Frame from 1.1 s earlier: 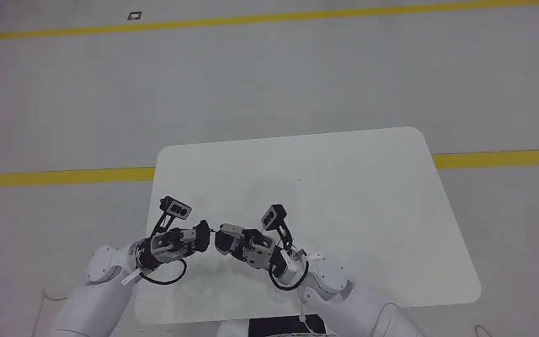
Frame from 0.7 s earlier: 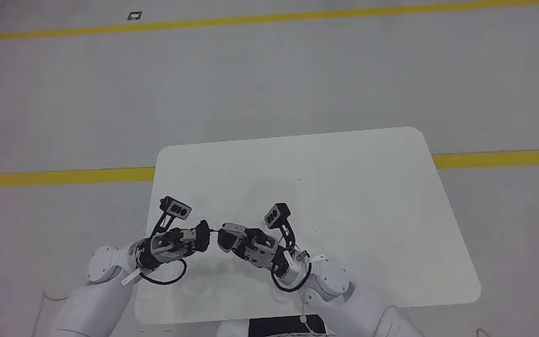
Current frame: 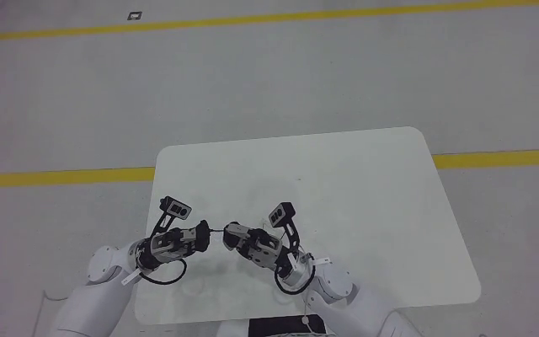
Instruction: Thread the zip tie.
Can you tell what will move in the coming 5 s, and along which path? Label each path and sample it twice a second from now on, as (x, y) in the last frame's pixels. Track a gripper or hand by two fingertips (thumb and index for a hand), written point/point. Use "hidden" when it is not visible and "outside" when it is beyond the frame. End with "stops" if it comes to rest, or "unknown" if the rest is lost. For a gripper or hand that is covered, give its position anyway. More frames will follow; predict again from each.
robot's right gripper: (227, 225)/(225, 228) (228, 229)/(227, 229) (233, 228)/(233, 229) (241, 226)/(241, 226) (245, 225)/(245, 225) (249, 223)/(249, 223) (257, 219)/(257, 220) (264, 213)/(259, 220) (269, 213)/(268, 212) (264, 217)/(272, 205) (272, 212)/(284, 195)

